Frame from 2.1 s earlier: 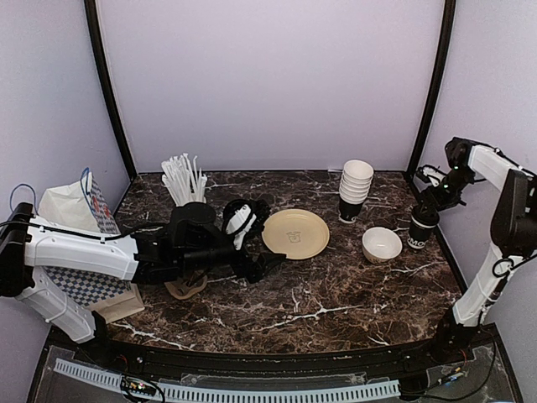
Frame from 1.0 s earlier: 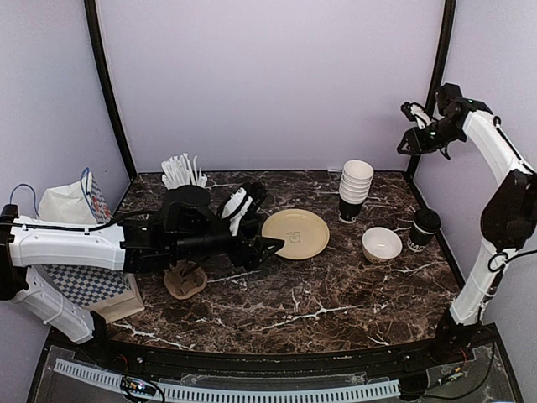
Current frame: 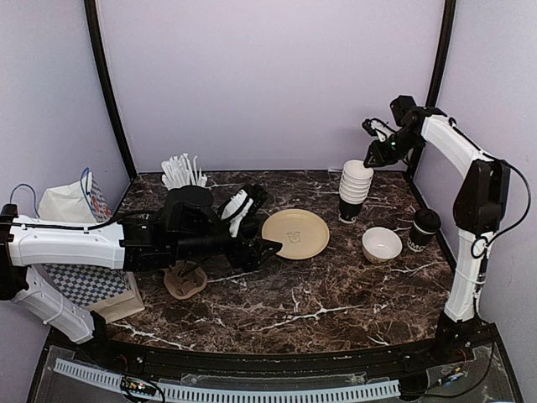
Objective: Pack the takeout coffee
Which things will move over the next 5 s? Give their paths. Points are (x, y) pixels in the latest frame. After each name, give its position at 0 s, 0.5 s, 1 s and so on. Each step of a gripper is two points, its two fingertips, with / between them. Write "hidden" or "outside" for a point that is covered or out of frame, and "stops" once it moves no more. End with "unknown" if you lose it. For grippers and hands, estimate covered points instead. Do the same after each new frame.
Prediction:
black paper cup: (356, 181) (355, 179) (354, 177) (353, 174) (356, 171) (355, 171) (357, 164) (364, 141) (341, 189) (311, 254) (292, 294)
robot's left gripper: (260, 223)/(280, 247) (258, 226)/(279, 249) (258, 226)/(279, 249) (259, 226)/(279, 250) (262, 227)/(282, 251) (262, 228)/(282, 251) (262, 228)/(282, 251) (259, 221)/(280, 244) (224, 177)/(253, 191) (202, 175)/(232, 184) (203, 181)/(232, 190)
robot's right gripper: (365, 165)/(371, 164) (366, 167)/(368, 166) (365, 162)/(365, 162) (362, 158)/(362, 158) (366, 156)/(367, 156) (365, 153)/(365, 153) (370, 150)/(370, 150) (377, 128)/(377, 128) (331, 206)/(331, 206) (296, 268)/(296, 268) (287, 274)/(287, 274)

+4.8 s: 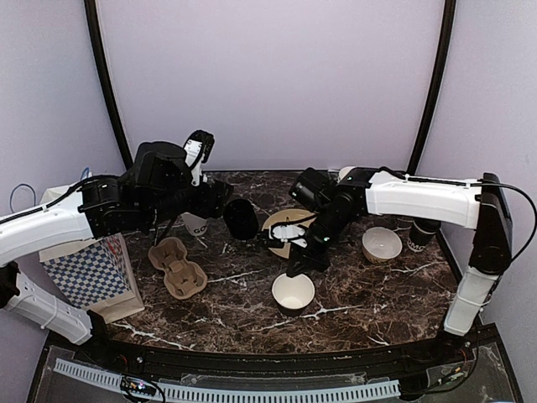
robot's left gripper: (202, 180)/(232, 189) (203, 181)/(233, 191) (230, 191)/(252, 200) (241, 207)/(261, 213) (239, 207)/(256, 211) (243, 211)/(258, 214) (246, 211)/(257, 213) stops
robot's right gripper: (289, 275)/(289, 274) (287, 279)/(287, 268) (326, 237)/(329, 224) (337, 240)/(341, 230) (337, 243)/(341, 233) (337, 246)/(340, 235) (337, 247)/(340, 236) stops

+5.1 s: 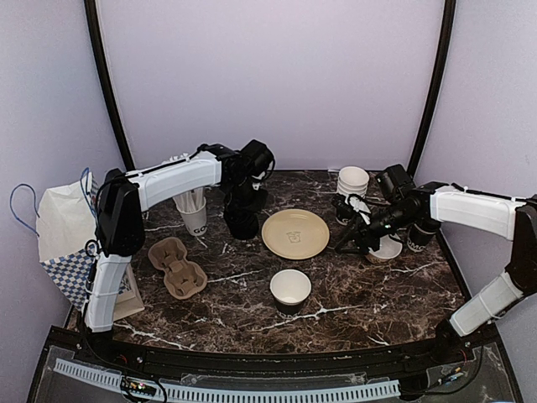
black plastic lid: (240, 211) (242, 209) (240, 205) (250, 193) (275, 138) (285, 139) (288, 138) (288, 138) (287, 141) (288, 143) (290, 169)
black plastic lid: (241, 215) (242, 214) (234, 221) (219, 240) stops
robot's left gripper: (248, 211)/(255, 213) (250, 210)/(254, 212) (248, 209)/(253, 210) (260, 195)/(265, 196) (281, 137)/(283, 137) (288, 141)/(290, 140) (289, 138)/(290, 137) (289, 138)/(290, 137) (291, 140)/(292, 139) (294, 144)/(295, 143) (285, 157)/(291, 158)
robot's right gripper: (337, 250)/(339, 239) (336, 251)/(339, 240) (336, 253)/(339, 242) (334, 236)/(337, 224) (331, 159)/(333, 154) (316, 133)/(304, 143) (304, 137)/(294, 148) (296, 137)/(288, 150) (296, 134)/(288, 148) (295, 137)/(288, 148) (303, 141)/(298, 150)

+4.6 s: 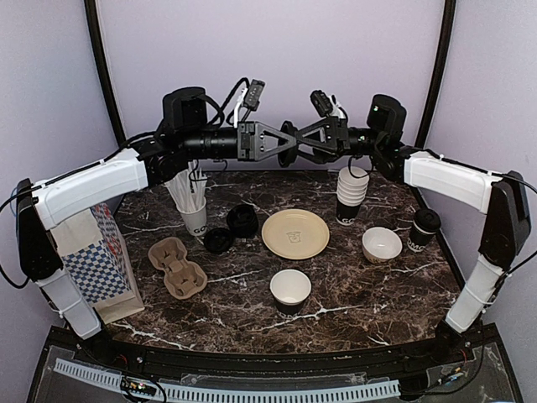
black plastic lid: (288, 144) (291, 178) (295, 213) (297, 258) (296, 275) (293, 281) (291, 282) (287, 283) stops
robot's left gripper: (294, 144)/(295, 143) (268, 162)/(277, 164) (220, 169)/(237, 174) (213, 171)/(231, 176) (211, 175)/(228, 180) (211, 178)/(228, 183) (210, 180)/(228, 185) (210, 180)/(228, 185) (211, 187)/(228, 191) (220, 209)/(233, 213) (238, 257)/(250, 264)
robot's right gripper: (295, 137)/(288, 148) (305, 146)/(304, 153) (299, 212)/(299, 191) (303, 269)/(297, 243) (299, 287)/(291, 261) (298, 292)/(290, 267) (295, 291)/(287, 264) (293, 292)/(284, 263) (289, 292)/(278, 259) (315, 235)/(316, 214) (312, 261)/(315, 249)

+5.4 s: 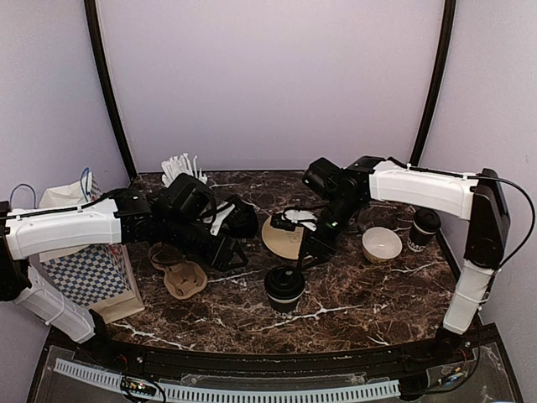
robot's left gripper: (232, 256)/(246, 264) (232, 256)/(246, 263) (252, 262)/(267, 266) (259, 266)/(272, 268) (261, 269)/(271, 271) (268, 275)/(276, 275) (270, 274)/(278, 275) (268, 273)/(279, 275) (263, 254)/(277, 257) (271, 271)/(282, 272) (274, 272)/(283, 273)
robot's right gripper: (299, 269)/(302, 256) (299, 271)/(301, 256) (314, 272)/(318, 257) (307, 283)/(309, 277) (305, 282)/(307, 278) (304, 282)/(306, 280) (305, 283)/(309, 283) (304, 272)/(307, 270) (312, 268)/(315, 262) (302, 284)/(311, 265) (296, 285)/(304, 262)

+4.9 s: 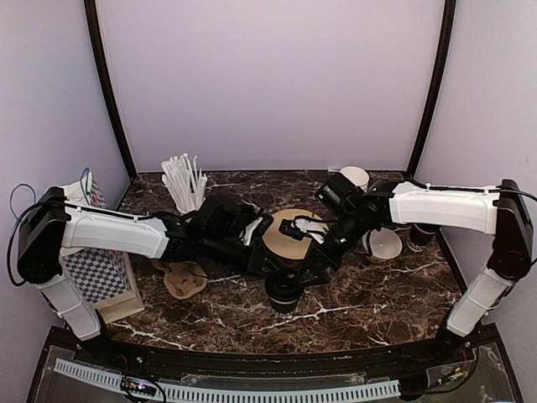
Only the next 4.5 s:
robot's left gripper: (274, 272)/(282, 272) (274, 273)/(282, 273) (274, 273)/(282, 273) (274, 274)/(282, 274) (274, 274)/(281, 274) (278, 269)/(285, 270) (265, 256)/(278, 257) (254, 297)/(267, 293) (269, 305)/(280, 301) (273, 309)/(283, 305)
robot's right gripper: (297, 285)/(306, 263) (289, 284)/(297, 258) (287, 296)/(293, 266) (281, 302)/(287, 267) (284, 297)/(290, 262) (304, 289)/(304, 259) (309, 279)/(310, 255) (309, 262)/(314, 254) (306, 269)/(310, 263) (304, 279)/(308, 274)

